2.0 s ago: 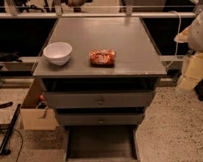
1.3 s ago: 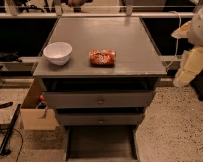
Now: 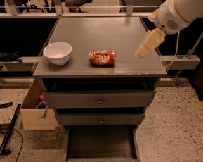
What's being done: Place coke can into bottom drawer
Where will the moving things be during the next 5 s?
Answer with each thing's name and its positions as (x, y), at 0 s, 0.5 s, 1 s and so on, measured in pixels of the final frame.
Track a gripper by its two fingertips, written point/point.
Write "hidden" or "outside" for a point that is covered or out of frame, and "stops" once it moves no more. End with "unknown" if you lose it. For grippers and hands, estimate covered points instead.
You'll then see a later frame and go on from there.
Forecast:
robot gripper: (137, 56)/(148, 17) (125, 51)/(139, 14) (125, 50)/(139, 13) (117, 51)/(129, 17) (111, 55)/(122, 24) (108, 60)/(118, 30) (106, 64)/(115, 36) (104, 68)/(113, 41) (104, 66)/(110, 46) (104, 63)/(108, 49) (104, 63)/(108, 49)

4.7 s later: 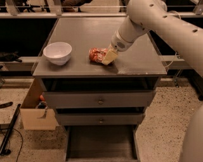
red coke can: (102, 56) (102, 56) (108, 57) (118, 58) (128, 60) (127, 72) (125, 84) (116, 97) (108, 107) (108, 107) (106, 112)
robot gripper: (104, 63)/(108, 49) (104, 63)/(108, 49) (110, 65)/(115, 50) (120, 68)/(126, 53) (130, 71)/(137, 55) (128, 83)/(136, 67) (127, 95)/(134, 78) (118, 109)/(126, 92) (109, 121)/(118, 103) (109, 121)/(117, 103) (107, 125)/(115, 107)

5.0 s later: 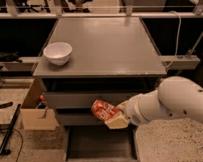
red coke can: (106, 112) (104, 113) (104, 117) (108, 122) (111, 125) (112, 125) (112, 125) (111, 127) (110, 132) (109, 137) (105, 142)
robot gripper: (107, 125)/(115, 107) (103, 126)/(112, 109) (104, 128)/(111, 113) (108, 132)/(115, 119) (111, 134)/(118, 121) (112, 134)/(118, 121) (113, 134)/(118, 120) (112, 136)/(117, 122) (111, 142)/(116, 128) (109, 147)/(114, 133) (106, 151)/(110, 137)

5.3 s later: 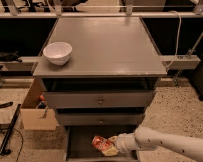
red coke can: (102, 144) (102, 145) (102, 144) (103, 140) (104, 137) (102, 139) (101, 139) (103, 140) (104, 141) stops
robot gripper: (103, 153)/(108, 140) (103, 153)/(107, 140) (103, 151)/(107, 139) (104, 147)/(108, 135) (105, 144)/(109, 133) (103, 145)/(108, 134) (103, 145)/(107, 134) (104, 145)/(108, 135) (106, 146)/(110, 136) stops

